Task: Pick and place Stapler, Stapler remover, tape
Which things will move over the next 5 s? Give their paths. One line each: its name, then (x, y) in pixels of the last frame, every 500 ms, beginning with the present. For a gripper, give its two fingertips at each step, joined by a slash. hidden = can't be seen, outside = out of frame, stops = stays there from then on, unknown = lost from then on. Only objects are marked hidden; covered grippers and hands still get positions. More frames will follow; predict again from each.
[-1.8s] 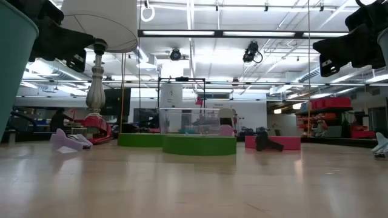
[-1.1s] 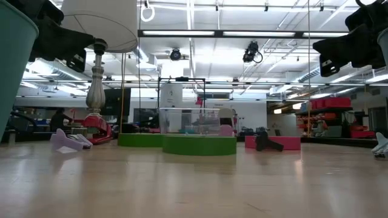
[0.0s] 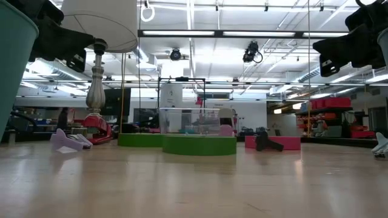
robot's right gripper: (313, 51)/(313, 51) (313, 51)/(313, 51) (313, 50)/(313, 51) (313, 51)/(313, 51) (313, 50)/(313, 51) (313, 43)/(313, 44) (313, 20)/(313, 20) (315, 5)/(315, 5) outside outside outside

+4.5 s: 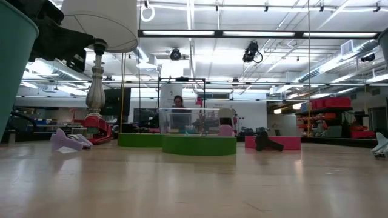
robot's right gripper: outside outside outside (275, 18)/(275, 19) (273, 35)/(273, 35) (283, 66)/(280, 68) (285, 82)/(278, 83) (286, 86)/(275, 87) (289, 87)/(277, 88) (304, 114)/(286, 111) (300, 121)/(281, 118)

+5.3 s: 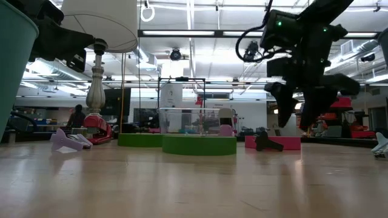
pink tape roll: (273, 143) (273, 143) (273, 143) (273, 143) (276, 139) (281, 129) (291, 105) (290, 92) (273, 48) (296, 18) hidden
robot's right gripper: (301, 136)/(281, 132) (293, 148)/(274, 141) (292, 156)/(275, 149) (288, 155)/(279, 152) (287, 155)/(280, 152) (294, 138)/(287, 136) (306, 113)/(298, 112) (307, 103)/(297, 103) (287, 47)/(277, 49) (328, 20)/(311, 24) outside

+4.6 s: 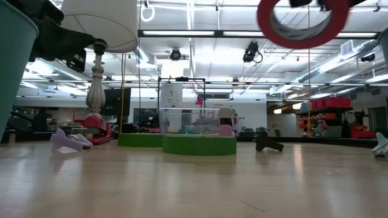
robot's right gripper: (349, 10)/(328, 14) outside outside outside outside outside outside outside outside outside (339, 8)/(303, 23)

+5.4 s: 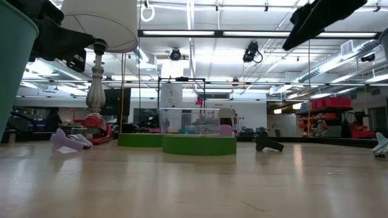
robot's right gripper: (295, 46)/(283, 55) (289, 72)/(281, 78) (274, 69)/(265, 81) (271, 69)/(259, 79) (274, 71)/(257, 78) (274, 76)/(257, 82) (266, 102)/(256, 101) (260, 114)/(254, 112) (263, 127)/(257, 124) (259, 133)/(257, 130) (243, 112)/(244, 116)

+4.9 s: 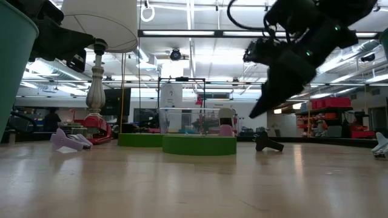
black staple remover: (267, 142) (267, 142) (267, 142) (267, 142) (267, 142) (268, 142) (268, 142) (263, 132) (242, 91) (223, 55) (217, 45)
robot's right gripper: (249, 119)/(248, 121) (246, 114)/(249, 118) (249, 121)/(251, 124) (261, 138)/(259, 137) (264, 153)/(262, 149) (259, 152)/(258, 148) (259, 151)/(259, 149) (255, 143)/(255, 142) (235, 94)/(235, 96) (210, 45)/(212, 49) (208, 35)/(211, 38)

